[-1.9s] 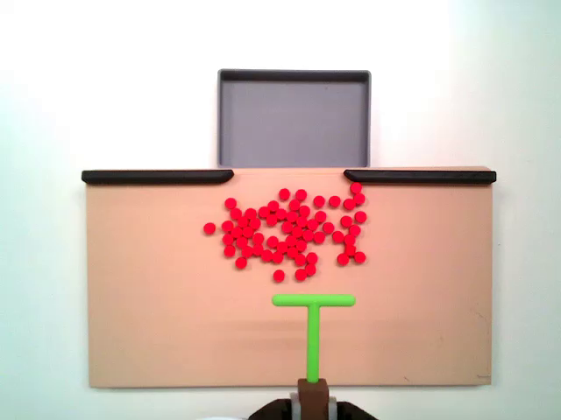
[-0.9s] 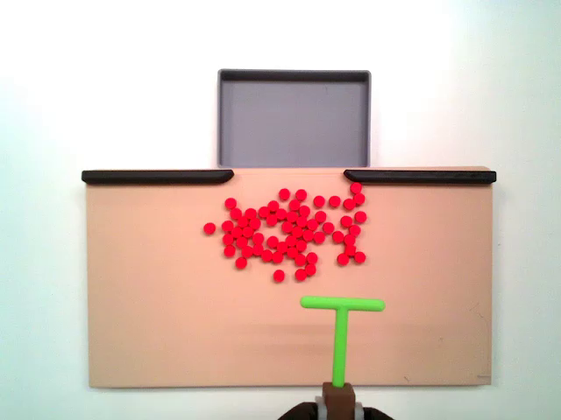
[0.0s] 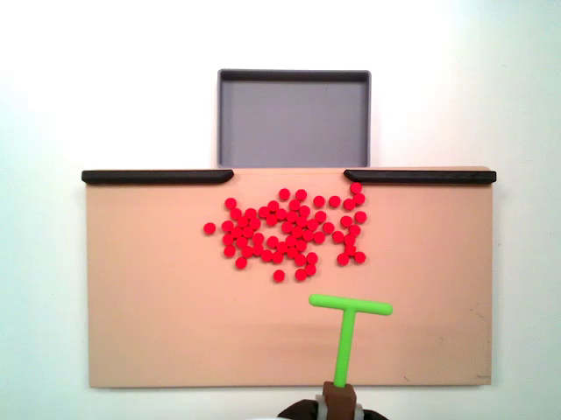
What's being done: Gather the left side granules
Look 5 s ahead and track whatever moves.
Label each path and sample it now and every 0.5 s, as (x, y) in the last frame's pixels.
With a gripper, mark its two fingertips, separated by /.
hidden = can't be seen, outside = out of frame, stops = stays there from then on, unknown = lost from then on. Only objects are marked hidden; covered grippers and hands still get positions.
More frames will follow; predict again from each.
green T-shaped pusher with brown handle: (345, 361) (338, 360) (262, 362) (213, 366) (186, 360) (166, 346) (150, 325) (138, 299) (126, 272) (129, 260) (135, 250)
black robot gripper: (319, 401)/(361, 409) (311, 399)/(352, 409) (227, 398)/(266, 413) (170, 395)/(203, 418) (141, 379)/(166, 410) (120, 356)/(140, 392) (106, 329)/(121, 366) (97, 298)/(108, 334) (89, 267)/(95, 301) (92, 251)/(97, 285) (99, 239)/(102, 273)

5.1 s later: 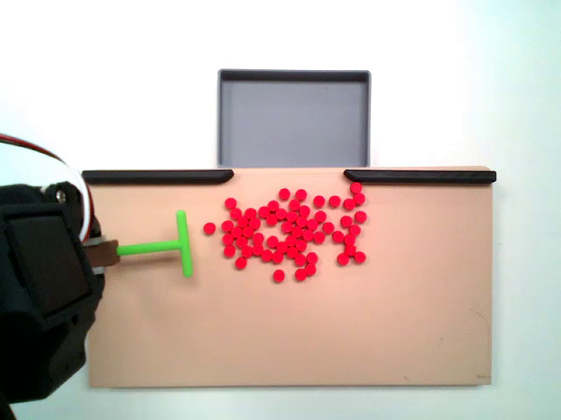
green T-shaped pusher with brown handle: (137, 249) (138, 246) (139, 244) (143, 247) (147, 244) (149, 239) (149, 238) (150, 238) (162, 236) (176, 234) (182, 232)
black robot gripper: (100, 237)/(103, 270) (102, 235)/(104, 267) (103, 232)/(105, 264) (108, 235)/(110, 267) (112, 234)/(115, 264) (114, 229)/(117, 260) (115, 228)/(117, 259) (116, 227)/(119, 258) (128, 224)/(131, 255) (143, 221)/(145, 251) (150, 219)/(151, 249)

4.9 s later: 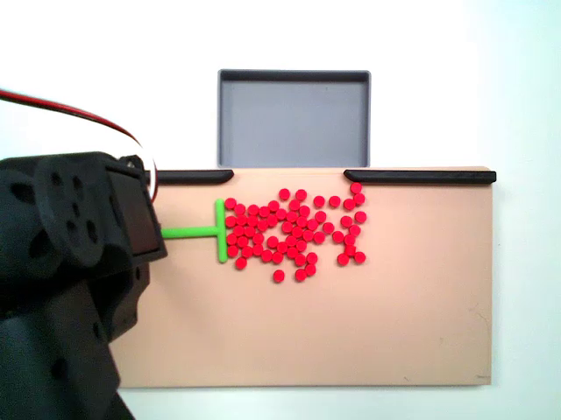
green T-shaped pusher with brown handle: (181, 233) (188, 230) (197, 228) (206, 226) (211, 225) (209, 224) (207, 223) (172, 262) (179, 303) (213, 343) (266, 341)
black robot gripper: (148, 220)/(150, 249) (156, 217)/(158, 247) (166, 215)/(168, 244) (176, 212)/(177, 242) (181, 211)/(182, 240) (178, 210)/(179, 240) (175, 209)/(176, 239) (136, 256)/(142, 289) (141, 312)/(158, 341) (174, 373)/(207, 395) (235, 378)/(275, 390)

